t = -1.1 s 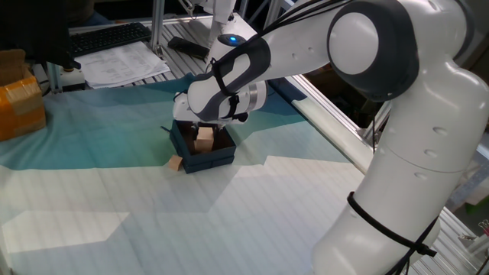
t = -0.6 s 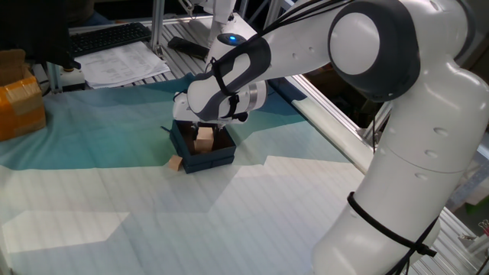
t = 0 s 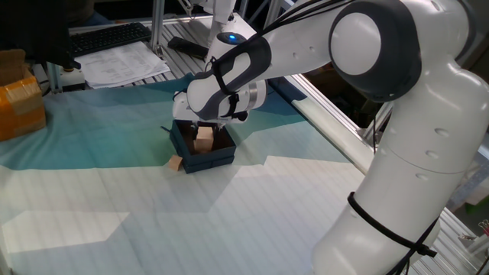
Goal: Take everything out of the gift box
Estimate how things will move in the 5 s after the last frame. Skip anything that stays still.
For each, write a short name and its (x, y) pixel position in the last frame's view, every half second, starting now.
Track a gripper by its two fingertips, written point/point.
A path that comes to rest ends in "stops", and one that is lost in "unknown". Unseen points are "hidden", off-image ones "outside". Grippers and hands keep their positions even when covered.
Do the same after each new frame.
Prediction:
large wooden cube: (204, 139) (203, 137) (203, 136) (202, 133) (200, 131) (198, 129) (194, 128) (189, 130) (184, 131) stops
robot gripper: (195, 138)/(214, 139) (194, 136)/(213, 137) (194, 135)/(213, 136) (193, 133)/(212, 133) (191, 130)/(211, 131) (189, 127)/(209, 128) (184, 127)/(205, 127) (179, 128)/(200, 129) (173, 129)/(195, 131) (170, 131)/(192, 131) (170, 133)/(192, 131)

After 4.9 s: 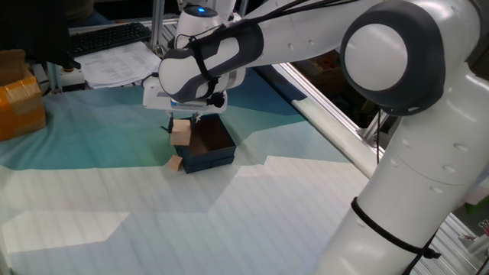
large wooden cube: (181, 132) (180, 133) (174, 135) (160, 142) (150, 146) (148, 149) (147, 152) (147, 154) (147, 158) stops
robot gripper: (170, 132)/(192, 131) (170, 134)/(192, 131) (163, 136)/(186, 133) (148, 142)/(171, 141) (139, 147)/(162, 147) (136, 150)/(159, 150) (135, 154)/(158, 153) (135, 156)/(158, 154) (130, 156)/(163, 154) (128, 156)/(164, 154) (134, 151)/(170, 150)

